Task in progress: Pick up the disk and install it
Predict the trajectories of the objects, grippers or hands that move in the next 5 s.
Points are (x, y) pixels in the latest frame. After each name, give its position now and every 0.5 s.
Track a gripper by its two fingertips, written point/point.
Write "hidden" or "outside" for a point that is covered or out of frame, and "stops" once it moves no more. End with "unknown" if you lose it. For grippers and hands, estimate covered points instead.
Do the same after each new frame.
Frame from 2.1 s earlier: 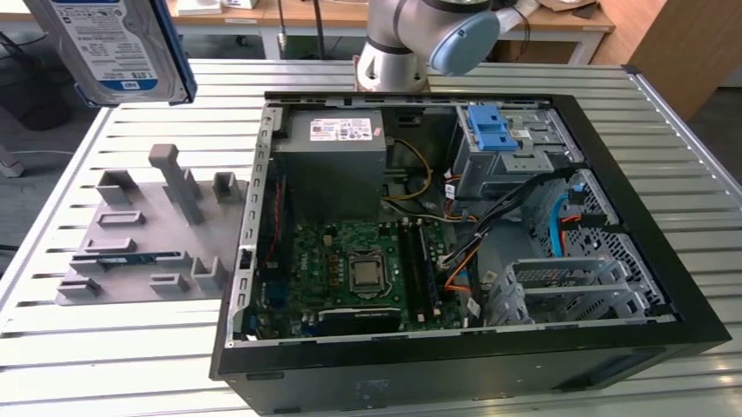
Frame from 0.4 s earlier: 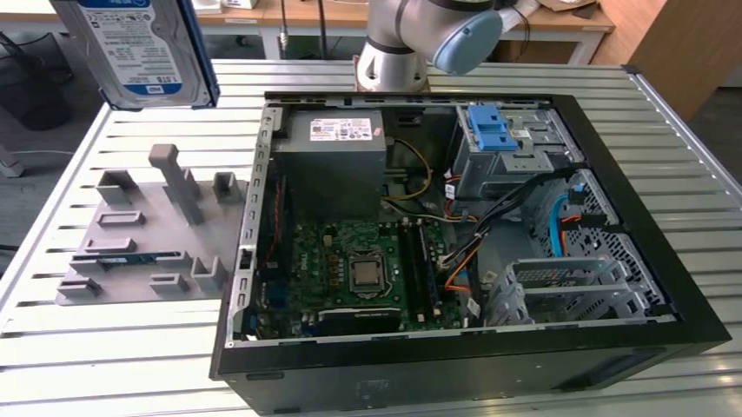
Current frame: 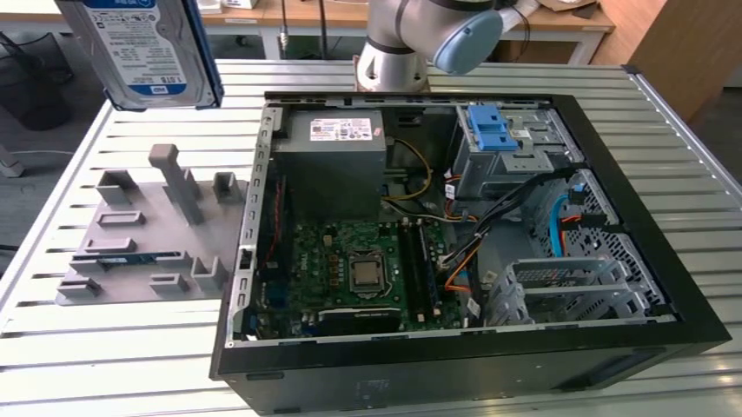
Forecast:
hard disk in blue caddy: (148, 44) (154, 44) (158, 45) (163, 45) (167, 45) (172, 45) (178, 45) (185, 46) (192, 46) (198, 47) (205, 47)
gripper: outside/(79, 7) outside/(85, 7) outside/(91, 8) outside/(96, 8) outside/(101, 8) outside/(105, 9) outside/(117, 9) outside/(126, 9) outside/(134, 9) outside/(142, 9) outside/(149, 12)

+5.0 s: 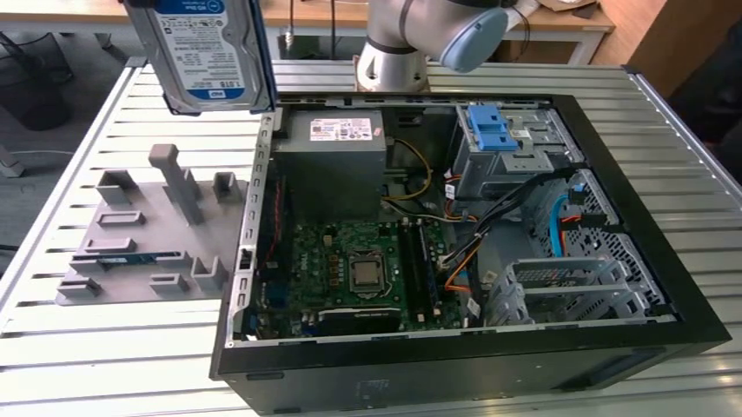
hard disk in blue caddy: (205, 47) (210, 50) (215, 52) (221, 55) (233, 55) (244, 56) (254, 57) (261, 57) (268, 58) (276, 58) (287, 59)
gripper: outside/(149, 12) (160, 3)/(151, 17) (165, 7)/(156, 22) (177, 9)/(169, 23) (190, 10)/(183, 25) (203, 11)/(196, 25) (212, 11)/(206, 26) (219, 12)/(213, 27) (226, 12)/(220, 27) (236, 13)/(231, 28) (248, 13)/(243, 28)

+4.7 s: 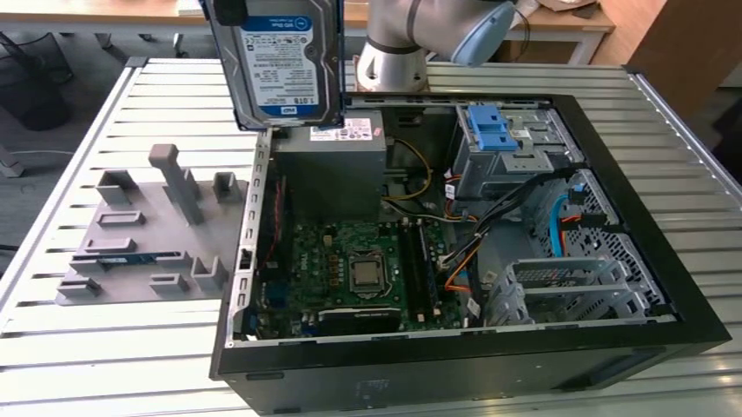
hard disk in blue caddy: (279, 58) (292, 59) (302, 59) (311, 59) (317, 60) (323, 61) (329, 61) (335, 62) (341, 63) (346, 63) (351, 64)
gripper: (240, 13)/(236, 28) (253, 14)/(249, 29) (264, 14)/(261, 29) (273, 14)/(270, 29) (279, 15)/(277, 30) (286, 15)/(284, 30) (292, 15)/(290, 31) (298, 16)/(296, 32) (303, 17)/(301, 33) (307, 18)/(306, 33) (311, 18)/(311, 34)

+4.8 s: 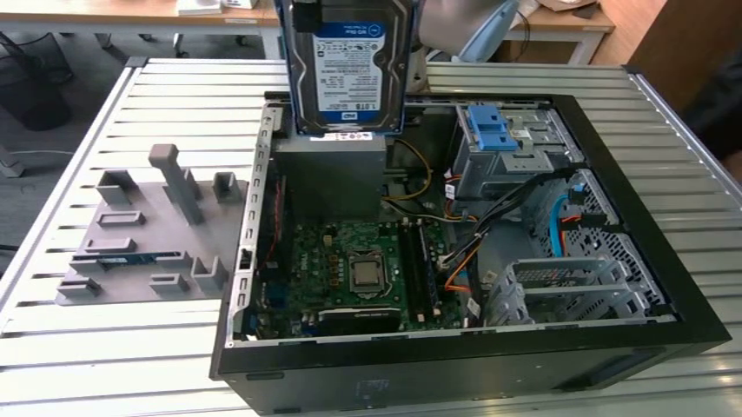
hard disk in blue caddy: (349, 64) (355, 65) (361, 67) (367, 69) (374, 71) (380, 73) (387, 74) (391, 75) stops
gripper: (310, 18)/(309, 33) (315, 20)/(314, 35) (321, 22)/(321, 38) (327, 25)/(327, 42) (334, 29)/(335, 45) (341, 31)/(342, 48) (348, 33)/(349, 50) (352, 34)/(354, 50) stops

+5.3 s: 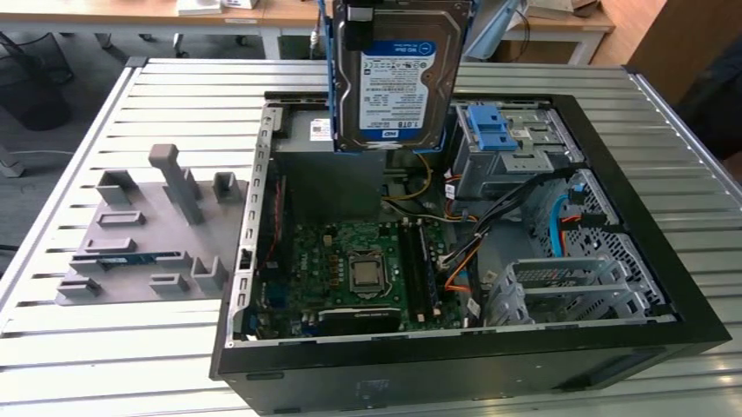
hard disk in blue caddy: (397, 75) (397, 75) (397, 77) (398, 80) (404, 83) (411, 85) (421, 86) (428, 88) (435, 90) (441, 92) (450, 94)
gripper: (356, 34)/(357, 50) (356, 34)/(357, 50) (356, 35)/(358, 52) (356, 39)/(358, 56) (358, 41)/(360, 59) (373, 42)/(376, 60) (382, 43)/(385, 60) (383, 46)/(386, 64) (385, 49)/(388, 67) (396, 49)/(401, 67) (412, 49)/(417, 67)

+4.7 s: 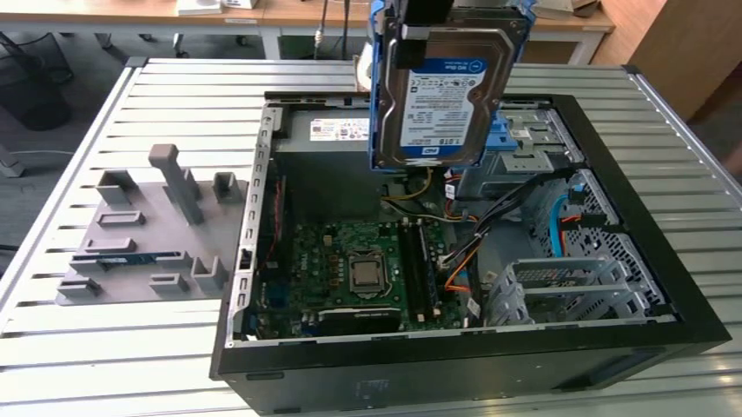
hard disk in blue caddy: (444, 93) (454, 94) (463, 96) (469, 103) (474, 110) (480, 115) (493, 116) (502, 122) (505, 131) (511, 135) (519, 138)
gripper: (403, 49)/(407, 67) (419, 49)/(424, 67) (425, 51)/(431, 69) (427, 58)/(434, 78) (431, 69)/(437, 89) (434, 72)/(441, 93) (454, 73)/(462, 93) (458, 77)/(467, 99) (461, 88)/(470, 110) (467, 91)/(476, 114) (478, 93)/(488, 116)

